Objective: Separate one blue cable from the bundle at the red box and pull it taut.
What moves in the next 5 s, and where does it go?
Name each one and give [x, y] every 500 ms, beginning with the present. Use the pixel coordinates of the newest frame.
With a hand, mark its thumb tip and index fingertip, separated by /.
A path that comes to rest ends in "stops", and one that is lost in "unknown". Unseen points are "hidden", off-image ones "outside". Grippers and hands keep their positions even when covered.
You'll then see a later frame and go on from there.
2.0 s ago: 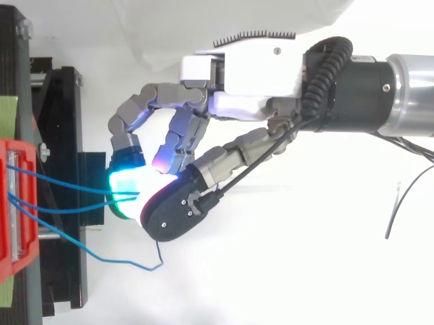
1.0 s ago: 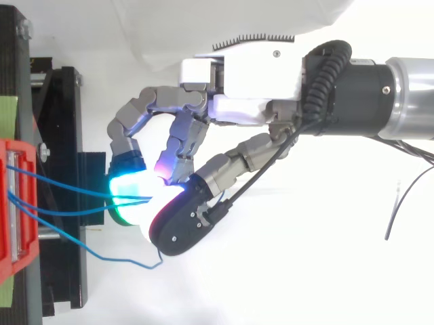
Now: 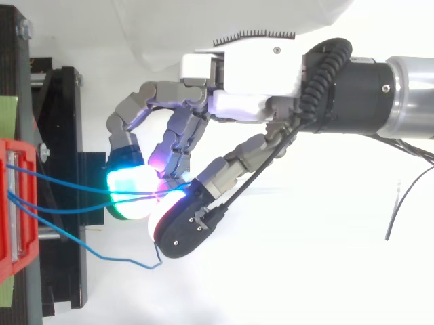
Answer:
five-fingered robot hand: [157, 242]/[132, 214] [141, 220]/[130, 213] [138, 217]/[130, 213] [143, 226]/[131, 214] [148, 234]/[131, 214] [148, 235]/[131, 214] [143, 224]/[129, 214] [137, 213]/[127, 213] [136, 219]/[127, 213] [148, 234]/[130, 215] [136, 221]/[129, 215]

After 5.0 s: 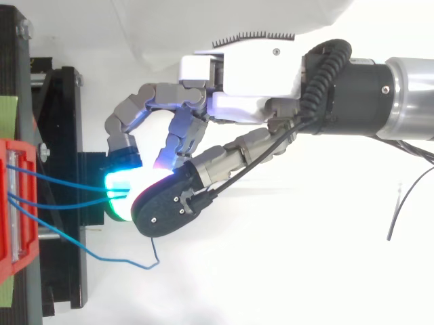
blue cable: [114, 190] [114, 188] [117, 190] [115, 191] [114, 190] [116, 194] [120, 199] [122, 202] [121, 205] [121, 205] [121, 201]
blue cable: [111, 198] [111, 197] [113, 198] [111, 199] [110, 200] [111, 206] [114, 210] [115, 211] [113, 214] [113, 213] [113, 209]
five-fingered robot hand: [136, 221]/[129, 215] [147, 229]/[128, 213] [134, 192]/[126, 214] [135, 207]/[124, 215] [131, 209]/[127, 214] [135, 219]/[131, 215] [141, 221]/[135, 214] [148, 226]/[135, 212] [150, 237]/[130, 213] [144, 233]/[125, 214] [149, 238]/[125, 213]

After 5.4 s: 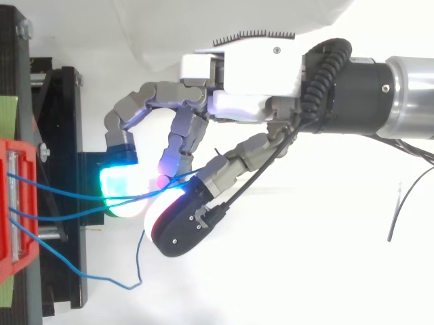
blue cable: [121, 198] [119, 189] [118, 181] [116, 175] [115, 171] [114, 169] [116, 175] [118, 177] [116, 180] [114, 188] [115, 198]
blue cable: [113, 206] [112, 197] [112, 188] [111, 181] [110, 178] [109, 178] [111, 184] [113, 185] [111, 188] [110, 196] [111, 205]
five-fingered robot hand: [153, 242]/[125, 212] [149, 229]/[129, 210] [144, 217]/[133, 207] [138, 201]/[135, 205] [129, 182]/[132, 199] [128, 186]/[128, 194] [142, 211]/[130, 197] [149, 215]/[132, 199] [135, 195]/[128, 200] [132, 203]/[123, 201] [139, 214]/[120, 202]

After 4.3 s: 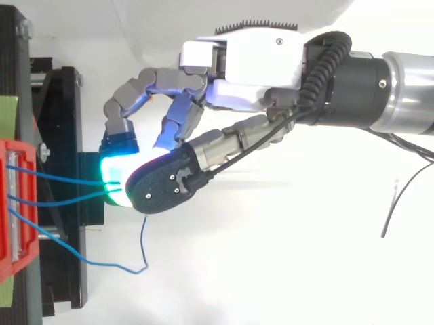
blue cable: [114, 183] [115, 196] [116, 197] [117, 194] [118, 191] [117, 192] [117, 194] [117, 195] [121, 196] [121, 190] [120, 189]
blue cable: [110, 192] [111, 203] [112, 204] [112, 202] [113, 200] [113, 202] [113, 203] [113, 204] [113, 204] [114, 199] [114, 200]
five-fingered robot hand: [129, 197]/[125, 200] [138, 212]/[121, 202] [137, 210]/[120, 202] [133, 204]/[120, 201] [130, 197]/[119, 200] [134, 206]/[123, 202] [138, 215]/[126, 204] [146, 231]/[129, 205] [150, 242]/[132, 209] [145, 234]/[127, 209] [137, 221]/[124, 208]

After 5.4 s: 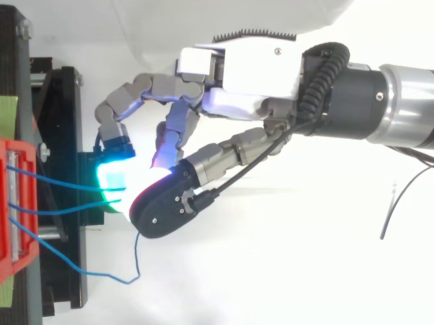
blue cable: [119, 190] [121, 189] [122, 190] [124, 190] [125, 190] [127, 194] [136, 193] [150, 175] [157, 173] [157, 178] [157, 179]
blue cable: [113, 201] [114, 208] [114, 212] [113, 211] [113, 213] [112, 220] [110, 224] [108, 223] stops
five-fingered robot hand: [134, 222]/[123, 207] [146, 239]/[123, 208] [140, 221]/[122, 209] [132, 216]/[122, 209] [129, 215]/[123, 209] [141, 220]/[135, 213] [179, 220]/[171, 213] [229, 202]/[217, 199] [246, 198]/[231, 194] [244, 202]/[228, 194] [244, 202]/[228, 194]

